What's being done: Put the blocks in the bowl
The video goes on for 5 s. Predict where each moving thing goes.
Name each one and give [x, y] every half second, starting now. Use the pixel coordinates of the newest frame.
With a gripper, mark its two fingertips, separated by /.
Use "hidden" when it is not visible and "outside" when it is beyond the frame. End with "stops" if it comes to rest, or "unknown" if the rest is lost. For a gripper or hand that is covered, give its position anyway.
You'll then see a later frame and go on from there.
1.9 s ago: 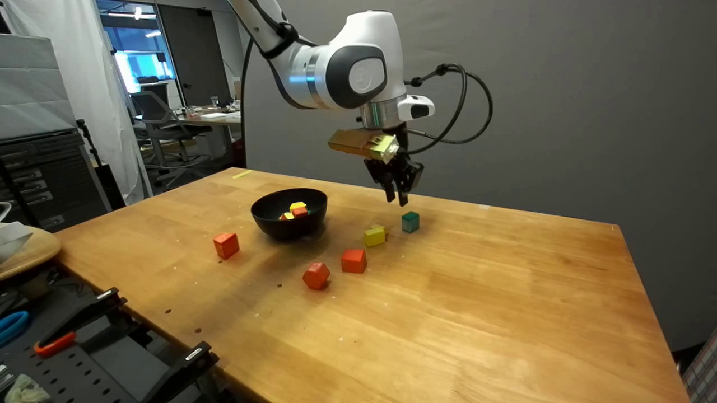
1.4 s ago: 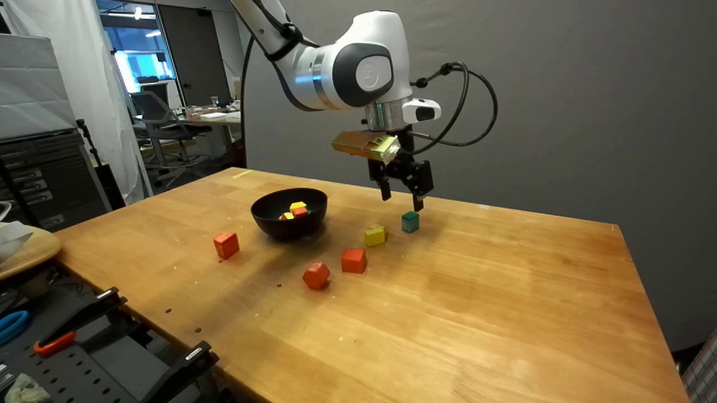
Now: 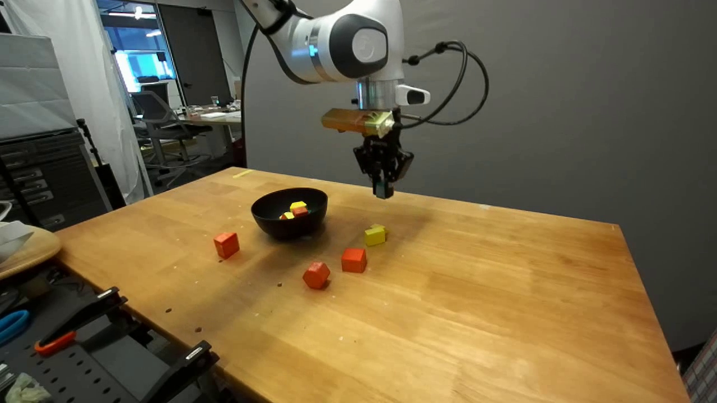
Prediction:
teal block: [382, 189] [346, 199] [309, 210] [276, 219] stops
red block: [226, 245] [226, 245] [226, 245] [226, 245] [226, 245] [226, 245] [226, 245] [227, 245] [227, 244] [254, 220] [280, 196]
gripper: [389, 198]/[379, 195] [310, 162]/[300, 159] [289, 193]/[273, 186] [310, 181]/[277, 167] [258, 207]/[224, 190] [243, 226]/[212, 207] [234, 239]/[202, 223] [233, 252]/[205, 239] [231, 250]/[218, 244] [243, 196]/[229, 194] [282, 177]/[269, 175]

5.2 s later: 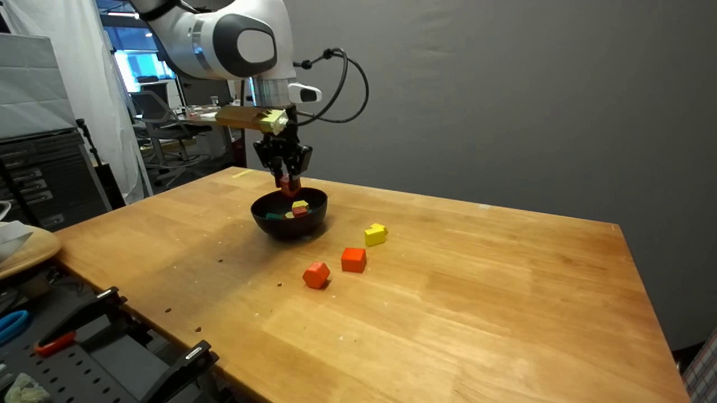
yellow block: [374, 236] [374, 236] [374, 236] [374, 236] [374, 236] [373, 237] [361, 221] [312, 174] [264, 165] [274, 189] [280, 213]
gripper: [295, 190]/[282, 188] [307, 193]/[291, 189] [335, 175]/[305, 166] [359, 199]/[329, 185] [373, 230]/[345, 214] [384, 246]/[370, 237] [367, 237]/[361, 232] [317, 172]/[309, 171] [266, 170]/[258, 169] [280, 187]/[263, 183] [321, 172]/[289, 167]

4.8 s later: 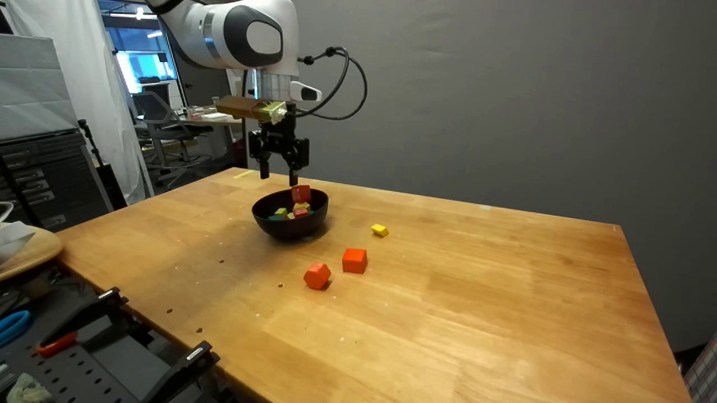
small flat yellow block: [380, 229] [380, 229] [380, 229] [380, 229] [380, 229] [380, 229] [360, 211] [330, 183] [310, 189] [304, 207] [304, 207]
gripper: [293, 185]/[266, 179] [376, 160]/[338, 161] [373, 177]/[336, 174] [387, 210]/[352, 202] [398, 225]/[363, 217] [394, 237]/[370, 230] [388, 235]/[375, 232] [353, 178]/[340, 177] [318, 187]/[300, 186] [347, 175]/[309, 176] [364, 189]/[321, 191]

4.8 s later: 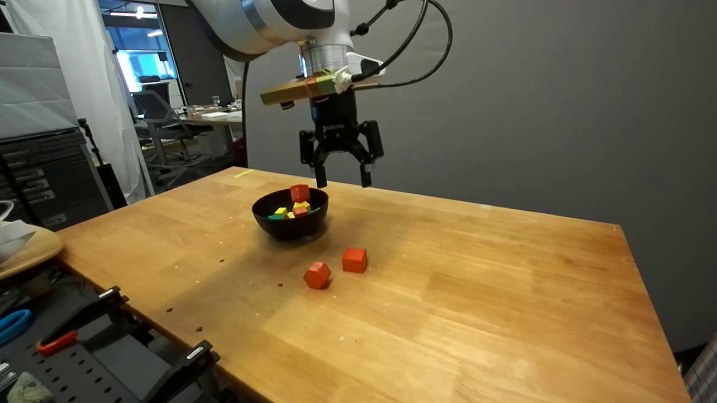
red-orange cube: [354, 261] [354, 261] [354, 261] [354, 261] [354, 261] [355, 246] [338, 171] [298, 174] [288, 190] [276, 194] [276, 208]
gripper: [366, 187]/[324, 189] [374, 188]/[327, 192] [377, 206]/[329, 209] [377, 245]/[330, 244] [373, 273]/[340, 268] [367, 261]/[346, 259] [349, 179]/[330, 183] [310, 181]/[291, 184] [296, 199]/[277, 200] [282, 193]/[263, 194] [311, 179]/[275, 184]

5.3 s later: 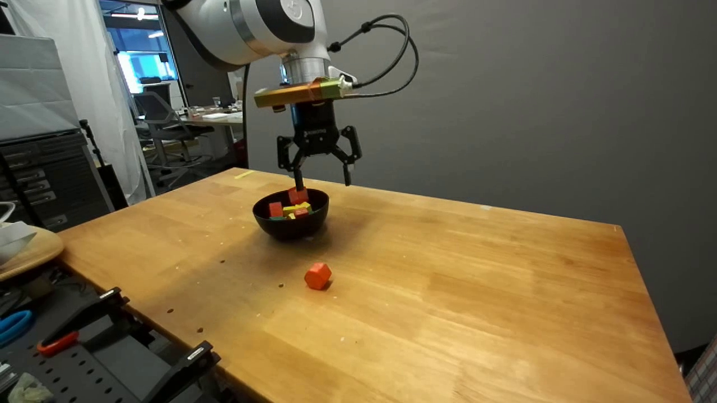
gripper: [347, 185]/[302, 191] [354, 211]/[309, 213] [363, 230]/[320, 229] [355, 227]/[304, 233] [346, 241]/[294, 245] [340, 258]/[290, 259] [328, 287]/[286, 286] [322, 288]/[306, 288] [344, 275]/[301, 276] [351, 268]/[299, 274] [339, 281]/[295, 286]

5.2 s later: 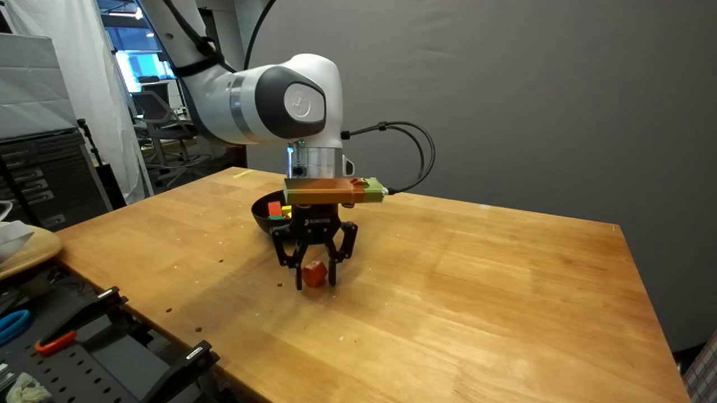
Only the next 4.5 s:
orange hexagonal block: [314, 273] [310, 255] [322, 193] [328, 144] [343, 159] [338, 149] [328, 161] [310, 182] [292, 202] [278, 218]
gripper: [331, 284]/[299, 289] [322, 276]/[305, 281] [340, 197]/[325, 204] [342, 144]/[329, 150] [357, 162]/[343, 166] [352, 152]/[340, 156] [342, 168]/[330, 171] [312, 192]/[301, 197] [311, 181]/[291, 191] [329, 97]/[291, 110]

